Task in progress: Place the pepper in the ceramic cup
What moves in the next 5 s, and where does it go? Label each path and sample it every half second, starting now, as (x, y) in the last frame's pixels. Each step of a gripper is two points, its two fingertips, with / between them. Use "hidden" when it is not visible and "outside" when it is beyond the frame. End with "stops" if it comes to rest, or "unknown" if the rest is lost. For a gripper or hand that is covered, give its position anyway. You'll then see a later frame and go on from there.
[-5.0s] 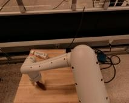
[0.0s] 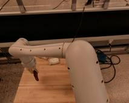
dark red pepper: (36, 75) (35, 76) (35, 76) (37, 75) (45, 73) (58, 72) (67, 73) (75, 75) (81, 77) (83, 77) (84, 78)
robot's right gripper: (37, 73)/(33, 74) (37, 74)/(34, 74) (36, 74)/(34, 74) (38, 73)/(36, 73) (44, 71)/(43, 71) (60, 70)/(58, 70) (70, 70)/(68, 69) (79, 72)/(77, 72) (83, 75)/(81, 74) (87, 77)/(79, 74) (92, 79)/(77, 73)

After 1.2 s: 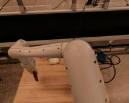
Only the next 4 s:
dark red pepper: (35, 76) (40, 74) (50, 73) (63, 72) (70, 74) (78, 76) (82, 77) (83, 78) (84, 78)
robot's right gripper: (36, 74)/(34, 74) (40, 72)/(38, 72) (50, 71)/(49, 71) (65, 70)/(63, 70) (75, 71)/(73, 70) (81, 73)/(79, 73) (84, 75)/(81, 74) (89, 78)/(78, 73) (92, 79)/(77, 73)

